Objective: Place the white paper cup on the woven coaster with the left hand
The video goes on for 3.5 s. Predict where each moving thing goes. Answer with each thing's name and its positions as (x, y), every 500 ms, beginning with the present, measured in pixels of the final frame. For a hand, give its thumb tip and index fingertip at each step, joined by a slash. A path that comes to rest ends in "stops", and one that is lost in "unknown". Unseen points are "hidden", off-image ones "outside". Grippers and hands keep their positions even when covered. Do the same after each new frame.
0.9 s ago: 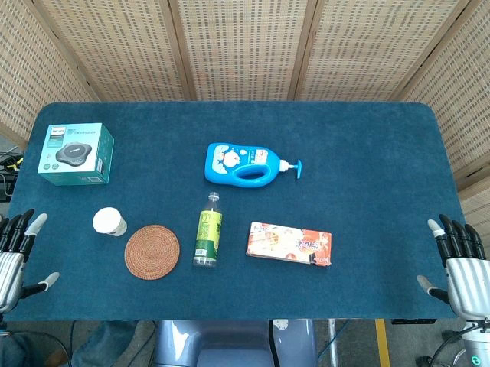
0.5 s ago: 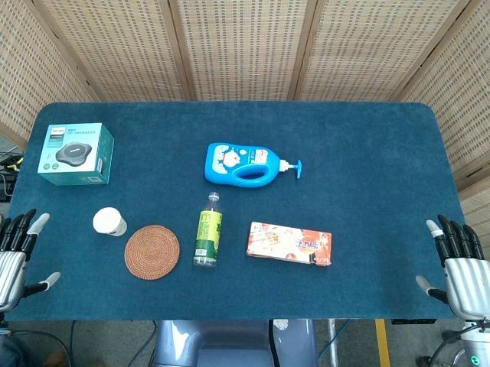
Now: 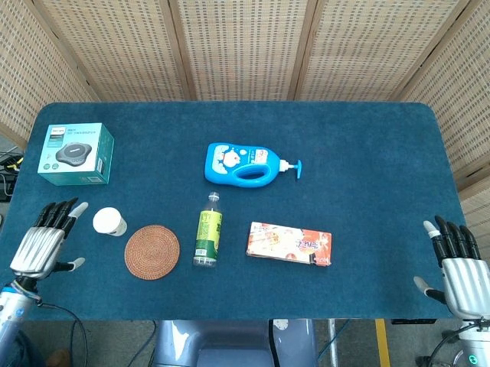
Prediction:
white paper cup: (109, 222) (109, 222) (109, 222) (111, 220) (141, 248) stops
left robot hand: (83, 260)/(87, 204) (102, 247)/(112, 197) (115, 236)/(125, 200) (116, 233)/(126, 194) (144, 261)/(160, 224) (146, 264)/(165, 219) (128, 261)/(141, 209) (100, 255)/(100, 197)

